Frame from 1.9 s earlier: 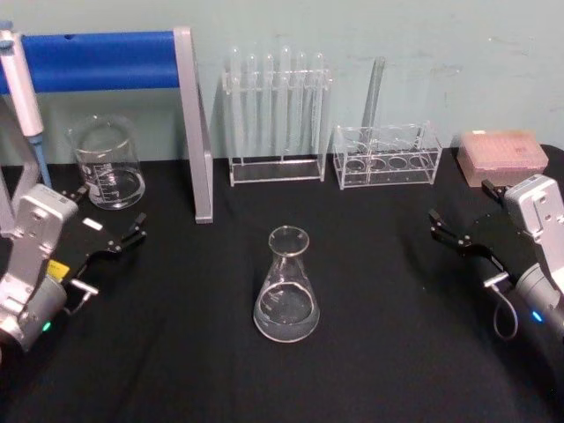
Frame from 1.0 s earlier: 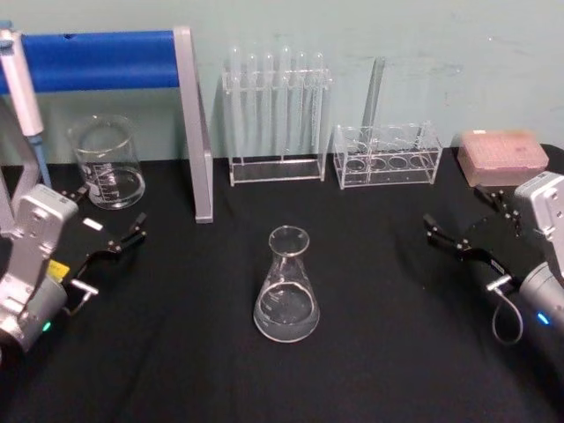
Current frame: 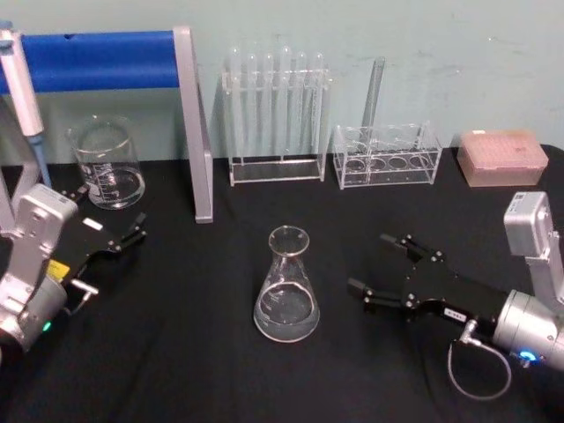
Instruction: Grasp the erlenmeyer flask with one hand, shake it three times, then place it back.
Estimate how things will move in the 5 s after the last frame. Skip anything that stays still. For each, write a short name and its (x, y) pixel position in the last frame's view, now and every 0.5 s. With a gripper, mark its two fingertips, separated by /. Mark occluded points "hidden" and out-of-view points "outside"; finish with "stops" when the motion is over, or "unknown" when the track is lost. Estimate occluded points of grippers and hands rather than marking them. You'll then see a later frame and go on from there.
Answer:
glass erlenmeyer flask: (286, 289) (286, 289) (286, 289) (286, 289) (286, 289) (286, 289) (286, 289) (286, 289) (290, 283) (293, 278) (327, 224)
robot's right gripper: (357, 284)/(388, 242) (318, 299)/(343, 254) (294, 290)/(318, 246) (278, 279)/(302, 234) (272, 278)/(296, 233) (272, 277)/(297, 231) (273, 277)/(297, 231) (274, 271)/(293, 236) (278, 264)/(290, 243) (286, 251)/(299, 231) (325, 190)/(343, 174)

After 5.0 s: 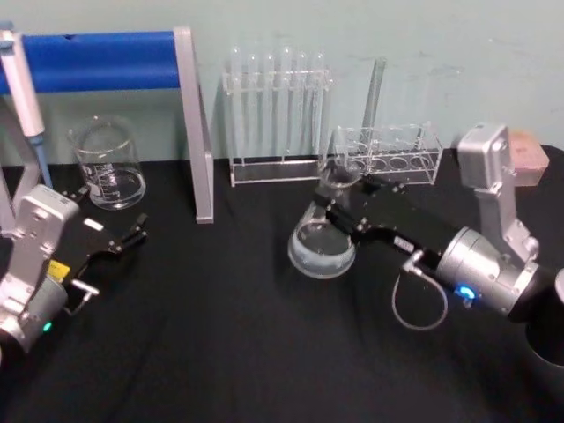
glass erlenmeyer flask: (327, 224) (365, 196) (317, 219) (306, 225) (352, 207) (397, 189) (397, 189) (326, 215) (283, 230) (351, 200) (430, 182)
robot's right gripper: (325, 190)/(343, 174) (364, 165)/(386, 151) (338, 174)/(359, 158) (251, 223)/(266, 200) (262, 208)/(279, 186) (382, 153)/(404, 139) (424, 148)/(449, 137) (325, 177)/(345, 160) (261, 209)/(277, 187) (329, 171)/(349, 154) (436, 150)/(461, 140)

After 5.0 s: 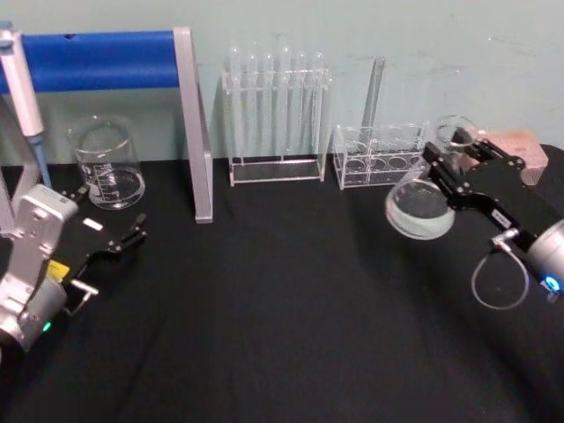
glass erlenmeyer flask: (430, 182) (402, 188) (287, 229) (293, 221) (397, 182) (358, 199) (318, 216) (295, 229) (297, 236) (298, 244) (299, 264)
robot's right gripper: (436, 150)/(461, 140) (397, 159)/(420, 146) (281, 200)/(298, 180) (289, 191)/(307, 172) (401, 151)/(424, 139) (422, 150)/(446, 138) (312, 187)/(331, 169) (286, 198)/(303, 179) (286, 199)/(303, 180) (292, 214)/(308, 194) (292, 237)/(307, 218)

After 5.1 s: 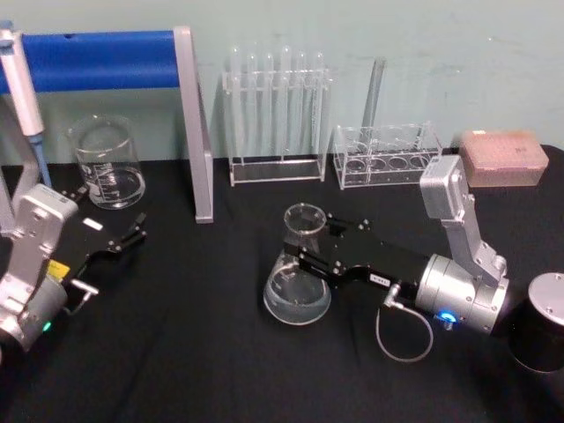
glass erlenmeyer flask: (300, 269) (300, 278) (301, 281) (301, 286) stops
robot's right gripper: (292, 242)/(306, 223) (293, 252)/(306, 233) (293, 254)/(306, 235) (291, 259)/(304, 240) (290, 261)/(303, 242) (290, 261)/(304, 242) (291, 261)/(304, 242) (288, 266)/(306, 240) (284, 274)/(312, 232) (284, 274)/(312, 232) (299, 289)/(325, 244)

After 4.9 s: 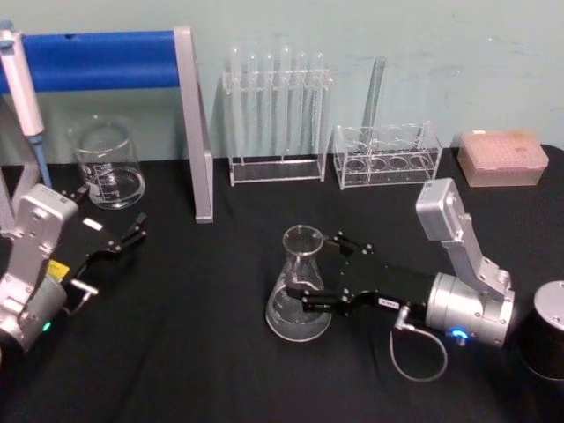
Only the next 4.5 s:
robot's right gripper: (292, 286)/(318, 241) (335, 278)/(364, 236) (372, 209)/(412, 183) (363, 215)/(405, 191) stops

